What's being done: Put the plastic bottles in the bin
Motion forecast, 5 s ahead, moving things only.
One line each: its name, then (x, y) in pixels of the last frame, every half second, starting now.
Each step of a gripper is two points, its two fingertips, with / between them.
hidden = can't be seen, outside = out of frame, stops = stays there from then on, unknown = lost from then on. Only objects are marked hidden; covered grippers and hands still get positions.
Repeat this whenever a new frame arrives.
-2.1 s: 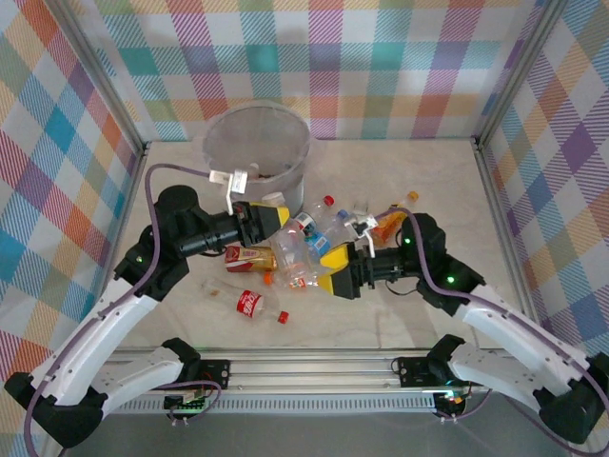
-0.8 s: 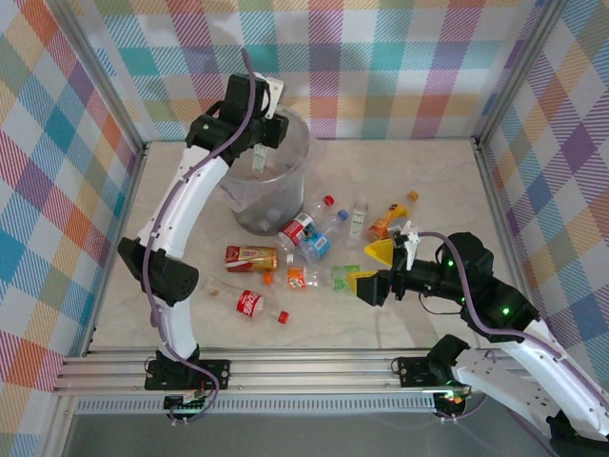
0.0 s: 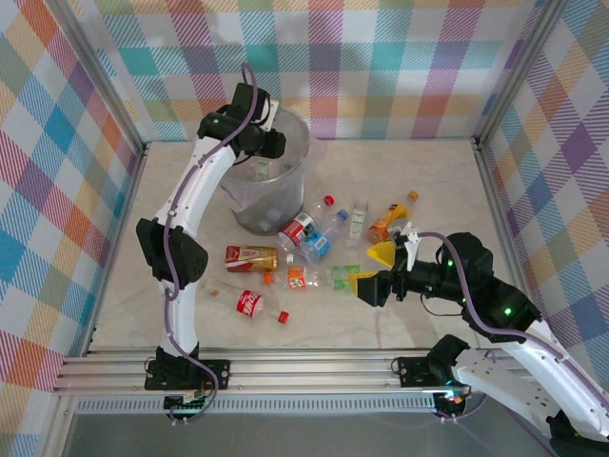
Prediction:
large clear bottle with white cap: (262, 164) (261, 169) (262, 176) (264, 179) stops
clear bottle with green label: (348, 277) (348, 277) (348, 277) (348, 277) (348, 277) (348, 277) (348, 277) (348, 274) (343, 267) (341, 263) (343, 261)
robot's left gripper: (265, 144)/(277, 146) (257, 158)/(269, 161) (250, 166)/(270, 171) (239, 156)/(273, 160) (242, 145)/(276, 149) (259, 210)/(280, 218) (267, 233)/(284, 245) (270, 237)/(285, 249) (269, 237)/(286, 249) (271, 238)/(287, 251) (282, 252)/(301, 265)
robot's right gripper: (349, 276)/(366, 252) (349, 276)/(366, 253) (345, 272)/(365, 252) (347, 262)/(371, 246) (340, 265)/(368, 252) (350, 272)/(383, 275) (353, 270)/(379, 287) (349, 260)/(370, 278) (345, 247)/(362, 260) (343, 245)/(360, 255) (345, 244)/(361, 251)

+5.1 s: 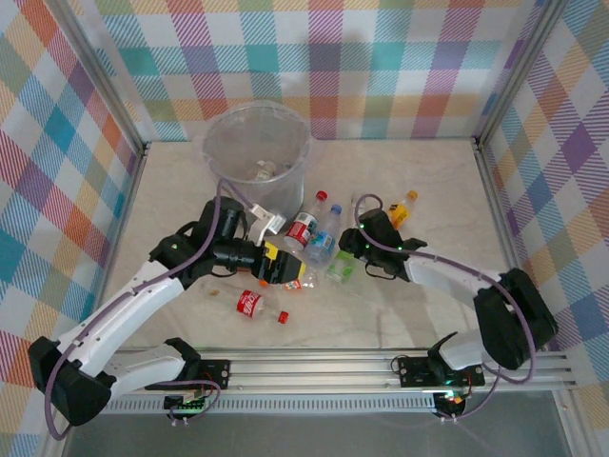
clear bottle with green label: (344, 261) (343, 259) (343, 257) (343, 256) (343, 252) (333, 228) (298, 165) (265, 138) (245, 149) (238, 162) (237, 166)
robot's left gripper: (284, 256)/(304, 269) (308, 261)/(328, 268) (325, 264)/(343, 269) (334, 266)/(346, 268) (335, 260)/(345, 262) (322, 240)/(336, 244) (289, 170)/(307, 174) (251, 145)/(270, 151) (232, 153)/(251, 158) (225, 163)/(245, 169) (227, 159)/(252, 164)
robot's right gripper: (346, 240)/(361, 247) (341, 232)/(357, 235) (337, 232)/(351, 234) (338, 232)/(352, 233) (339, 231)/(361, 231) (358, 240)/(381, 229) (359, 244)/(382, 231) (358, 247)/(382, 235) stops

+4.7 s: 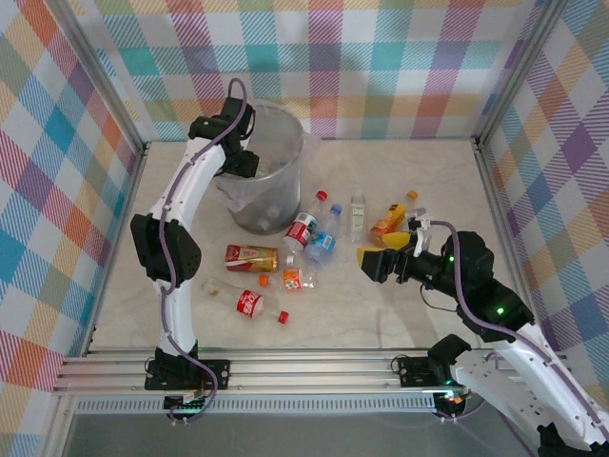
clear bottle with orange label and cap: (290, 279) (290, 279) (290, 279) (290, 279) (290, 279) (290, 279) (290, 283) (289, 286) (297, 278) (313, 244) (308, 168)
Coca-Cola bottle: (244, 301) (244, 301) (244, 301) (244, 301) (244, 301) (244, 301) (242, 305) (236, 316) (231, 324) (228, 328) (226, 330)
robot's left gripper: (223, 165)/(246, 171) (231, 156)/(257, 159) (238, 163)/(267, 164) (265, 241)/(287, 256) (286, 266)/(303, 290) (290, 269)/(304, 295) (290, 268)/(302, 291) (289, 274)/(298, 292) (299, 268)/(307, 282) (317, 239)/(327, 252) (303, 159)/(316, 165)
robot's right gripper: (358, 250)/(382, 238) (355, 249)/(378, 239) (346, 255)/(367, 244) (343, 262)/(362, 251) (347, 267)/(366, 256) (356, 286)/(372, 270) (358, 291)/(373, 274) (358, 292)/(374, 275) (356, 291)/(373, 275) (354, 288)/(370, 273) (354, 286)/(369, 271)

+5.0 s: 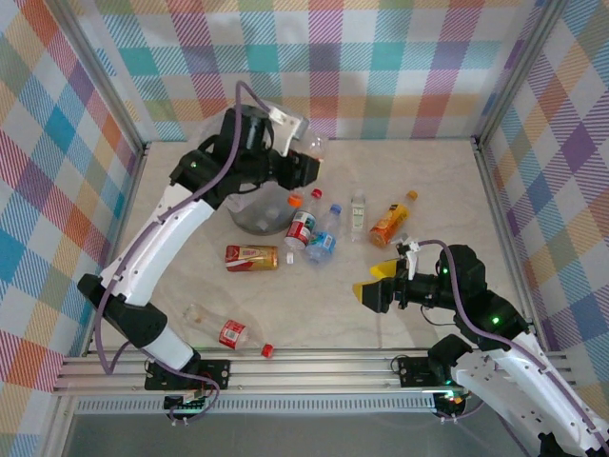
clear bottle with orange label and cap: (308, 168) (272, 119) (274, 139) (276, 149) (278, 159) (281, 169) stops
Coca-Cola bottle: (226, 330) (226, 330) (226, 330) (226, 330) (226, 330) (226, 330) (226, 330) (226, 330) (226, 330) (226, 330) (237, 324)
robot's left gripper: (303, 160)/(317, 166) (269, 111)/(283, 111) (271, 134)/(286, 134) (273, 145)/(291, 144) (270, 143)/(292, 141) (244, 120)/(277, 122) (231, 181)/(262, 187) (222, 203)/(253, 210) (224, 205)/(254, 212) (225, 205)/(255, 212) (229, 204)/(258, 211)
robot's right gripper: (354, 286)/(369, 271) (354, 287)/(370, 271) (356, 288)/(372, 273) (355, 289)/(371, 274) (351, 284)/(370, 272) (335, 287)/(354, 274) (295, 315)/(310, 295) (269, 342)/(280, 322) (258, 354)/(268, 337) (258, 357)/(264, 345) (265, 351)/(270, 344)

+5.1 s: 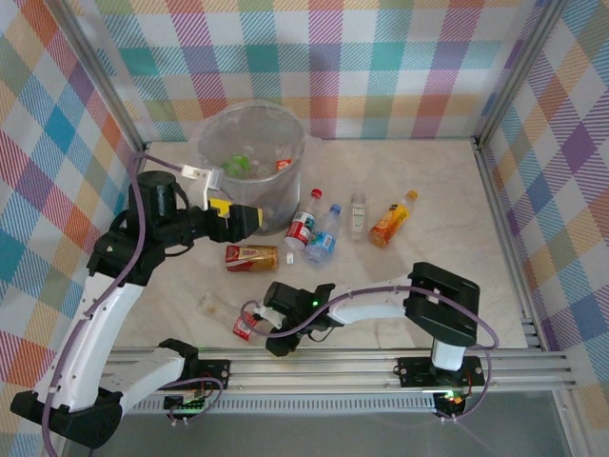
Coca-Cola bottle: (240, 322) (289, 280) (336, 242) (339, 238) (336, 232) (334, 215) (329, 190) (285, 130) (253, 119) (258, 148) (262, 169)
robot's left gripper: (232, 206)/(261, 213) (253, 209)/(279, 216) (287, 228)/(311, 224) (319, 224)/(340, 217) (330, 226)/(345, 220) (332, 222)/(343, 218) (323, 178)/(337, 179) (276, 119)/(295, 122) (244, 104)/(264, 108) (258, 139)/(276, 145) (258, 159)/(275, 167)
robot's right gripper: (271, 347)/(276, 339) (311, 317)/(317, 310) (346, 286)/(353, 282) (346, 284)/(354, 280) (343, 283)/(350, 278) (339, 284)/(352, 276) (335, 272)/(360, 254) (338, 256)/(363, 234) stops

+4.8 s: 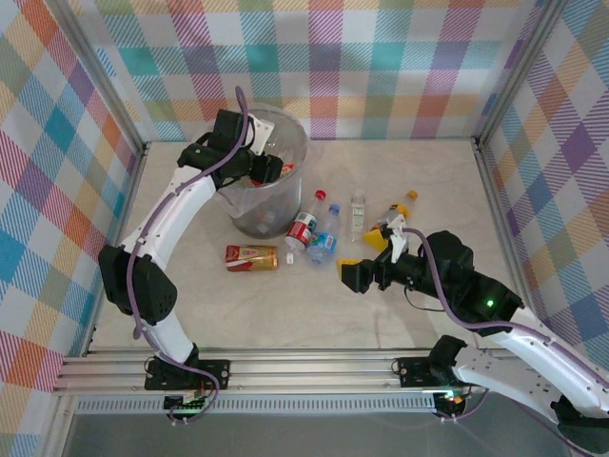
Coca-Cola bottle: (261, 166) (264, 175) (266, 181) stops
orange juice bottle: (391, 221) (391, 221) (391, 221) (391, 221) (391, 221) (391, 221) (391, 221) (391, 221) (392, 214) (395, 204) (398, 201)
robot's left gripper: (259, 160)/(276, 166) (255, 159)/(277, 170) (254, 144)/(280, 154) (256, 149)/(273, 154) (260, 165)/(277, 169) (254, 146)/(276, 148) (271, 189)/(297, 199) (288, 238)/(315, 244) (304, 260)/(329, 274) (310, 264)/(336, 279) (315, 260)/(342, 272)
robot's right gripper: (338, 260)/(362, 238) (338, 262)/(363, 240) (338, 263)/(362, 242) (339, 263)/(363, 242) (340, 260)/(367, 241) (353, 241)/(385, 236) (378, 228)/(405, 238) (382, 227)/(405, 241) (379, 219)/(397, 230) (381, 212)/(398, 223) (386, 217)/(401, 224)

